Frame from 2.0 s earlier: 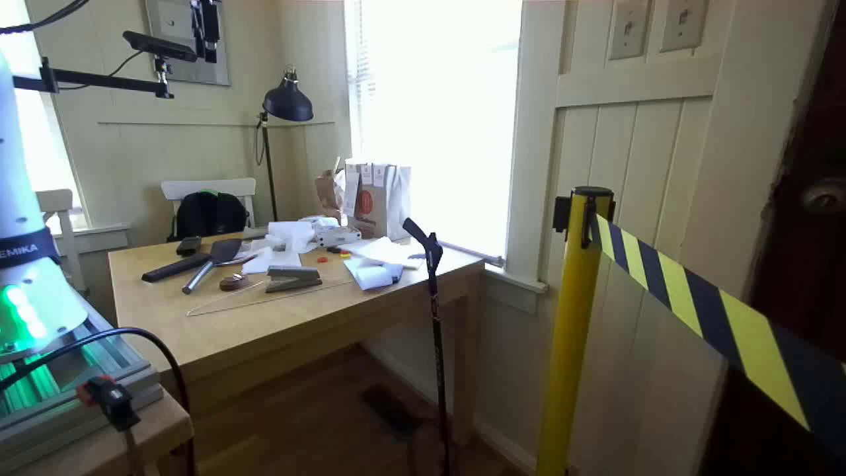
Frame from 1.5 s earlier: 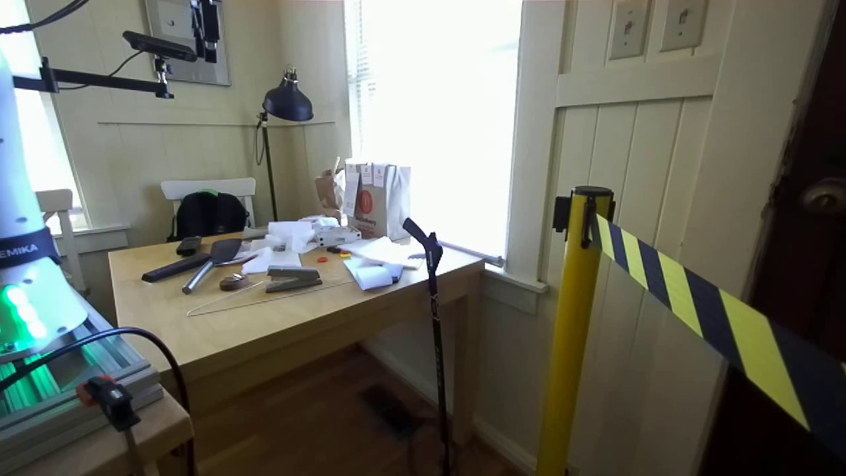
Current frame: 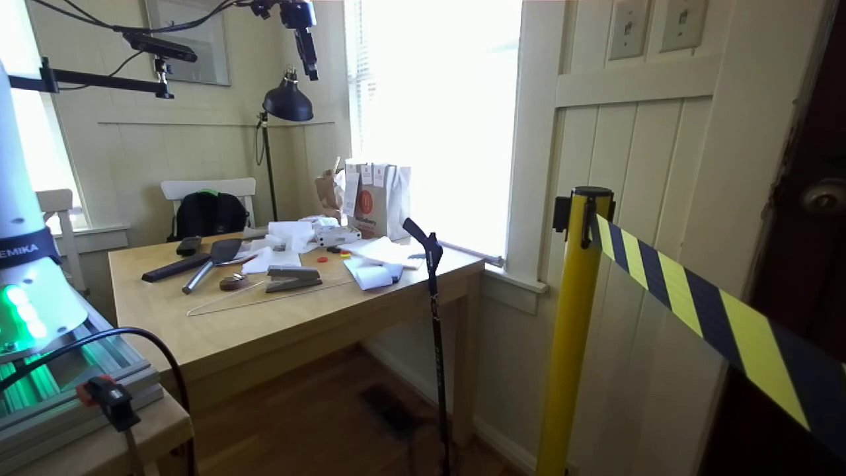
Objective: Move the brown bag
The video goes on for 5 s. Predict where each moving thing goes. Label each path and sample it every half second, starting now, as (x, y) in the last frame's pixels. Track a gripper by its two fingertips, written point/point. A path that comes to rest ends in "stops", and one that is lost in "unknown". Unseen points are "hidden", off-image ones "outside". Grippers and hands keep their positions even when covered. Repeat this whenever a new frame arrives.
gripper: (311, 81)/(307, 76) (320, 97)/(323, 91) (323, 102)/(328, 95) (337, 113)/(343, 103) (353, 134)/(360, 118) (355, 133)/(363, 116) (357, 134)/(365, 117) (355, 139)/(363, 121) (364, 144)/(370, 131) stops

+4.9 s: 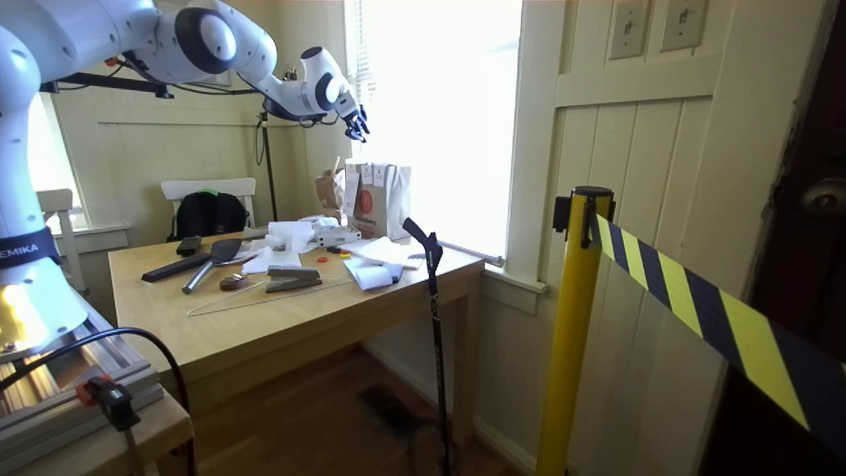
brown paper McDelivery bag: (377, 200) (377, 199) (378, 195) (351, 178) (302, 167) (291, 168) (280, 169) (244, 176) (197, 183) (225, 178) (210, 192)
gripper: (363, 142)/(366, 134) (364, 141)/(366, 135) (362, 132)/(363, 131) (339, 110)/(339, 109) (316, 95)/(316, 94) (310, 88)/(310, 88) (284, 82)/(285, 82) (218, 83)/(219, 83) (191, 74)/(192, 74) (191, 74)/(192, 75) (197, 79)/(198, 80)

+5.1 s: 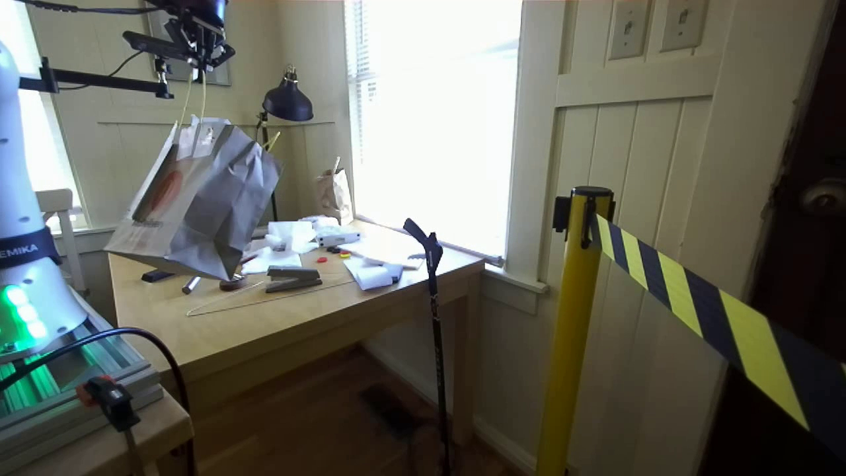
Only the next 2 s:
brown paper McDelivery bag: (197, 198) (232, 215) (228, 241) (221, 250) (221, 250)
gripper: (197, 82)/(198, 82) (188, 99)/(190, 99) (197, 133)/(199, 134) (165, 120)/(194, 127) (117, 27)/(176, 53)

